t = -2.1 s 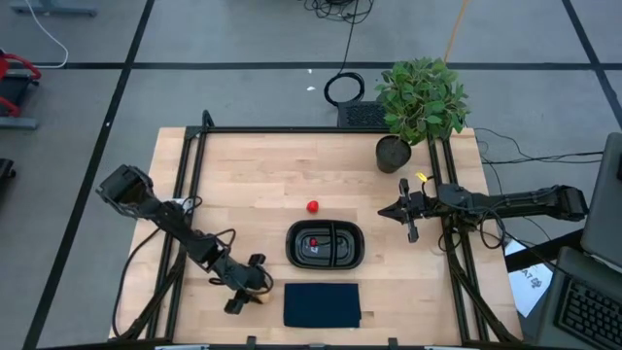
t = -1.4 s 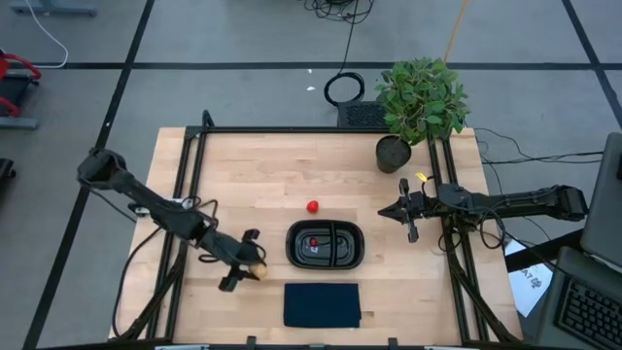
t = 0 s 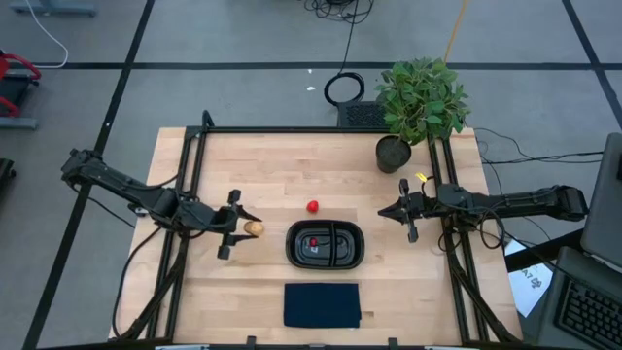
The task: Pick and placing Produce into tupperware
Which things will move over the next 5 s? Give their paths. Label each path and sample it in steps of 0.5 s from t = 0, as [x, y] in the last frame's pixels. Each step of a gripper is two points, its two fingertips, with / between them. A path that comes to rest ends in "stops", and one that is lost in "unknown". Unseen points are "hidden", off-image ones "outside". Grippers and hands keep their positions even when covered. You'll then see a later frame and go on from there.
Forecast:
tan potato: [254, 228] [274, 225] [297, 224] [316, 226] [323, 233] [320, 236] [319, 238] hidden hidden hidden [319, 235]
robot's left gripper: [261, 221]/[259, 235] [281, 217]/[280, 231] [304, 218]/[302, 231] [322, 223]/[319, 235] [328, 229]/[325, 241] [325, 230]/[322, 242] [325, 233]/[322, 245] [327, 234]/[322, 249] [330, 236]/[324, 253] [332, 225]/[326, 241] [320, 214]/[320, 215]

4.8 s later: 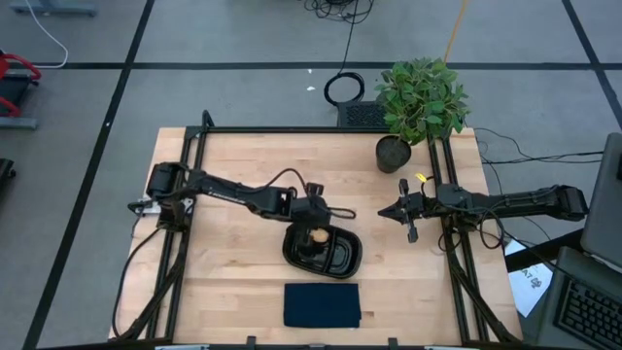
robot's left gripper: [325, 212]/[324, 217] [313, 214]/[313, 215] [305, 212]/[305, 213] [305, 224]/[305, 225] [306, 222]/[305, 224] [303, 206]/[303, 207] [275, 199]/[275, 199] [264, 202]/[264, 202] [250, 199]/[250, 199] [245, 203]/[245, 203] [242, 202]/[242, 202]

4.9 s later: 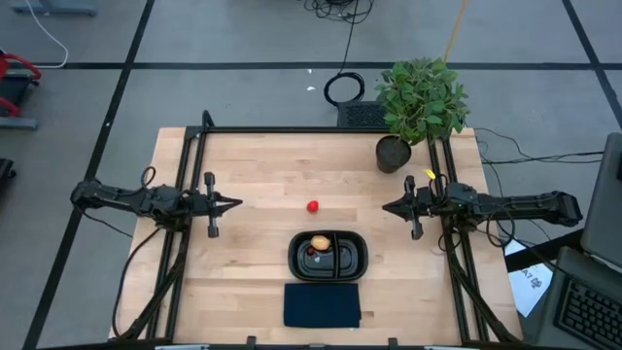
robot's left gripper: [242, 202]/[242, 202] [242, 205]/[242, 205] [242, 205]/[242, 205] [242, 205]/[242, 205] [242, 204]/[242, 205] [242, 204]/[242, 205] [242, 204]/[242, 205] [244, 192]/[244, 192] [259, 185]/[259, 185] [278, 184]/[278, 184] [295, 188]/[295, 189]

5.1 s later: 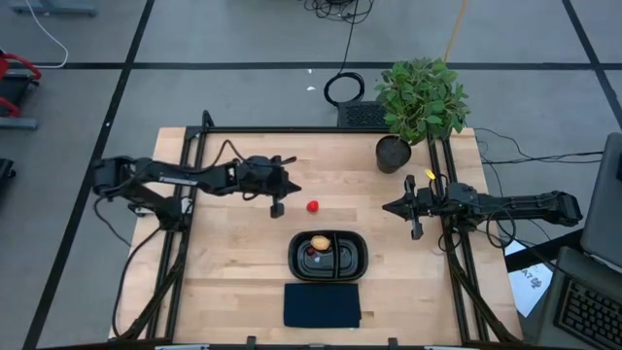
robot's left gripper: [300, 188]/[300, 189] [306, 189]/[306, 191] [307, 184]/[307, 185] [313, 192]/[313, 194] [310, 197]/[310, 200] [313, 196]/[309, 213] [312, 191]/[310, 211] [312, 197]/[309, 216] [313, 199]/[309, 218] [316, 202]/[313, 215] [313, 201]/[311, 211]

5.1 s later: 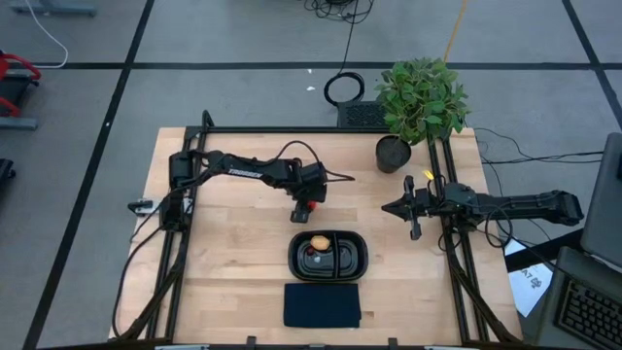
red strawberry: [310, 203] [308, 190] [296, 184] [283, 179] [263, 178] [247, 185] [246, 194] [248, 198] [262, 217] [285, 238] [307, 250]
robot's left gripper: [313, 199]/[310, 210] [313, 183]/[311, 194] [304, 174]/[303, 186] [289, 174]/[289, 186] [268, 171]/[270, 184] [252, 178]/[254, 191] [252, 188]/[253, 200] [253, 191]/[253, 203] [267, 210]/[265, 223] [294, 236]/[289, 250] [318, 245]/[311, 258]

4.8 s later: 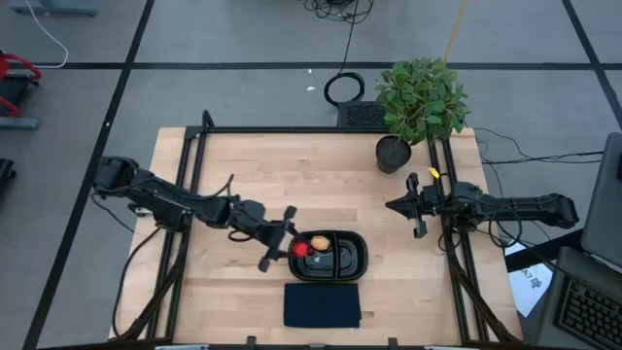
red strawberry: [300, 248] [317, 253] [326, 255] [326, 259] [324, 262] [322, 262] [320, 262] [320, 260] [323, 264] [327, 268] [328, 269]
robot's left gripper: [309, 245]/[303, 257] [327, 249]/[321, 261] [334, 253]/[329, 264] [330, 255]/[326, 267] [328, 256]/[323, 268] [327, 254]/[323, 265] [326, 254]/[322, 266] [326, 254]/[321, 266] [326, 252]/[321, 267] [330, 249]/[324, 262] [312, 240]/[312, 241]

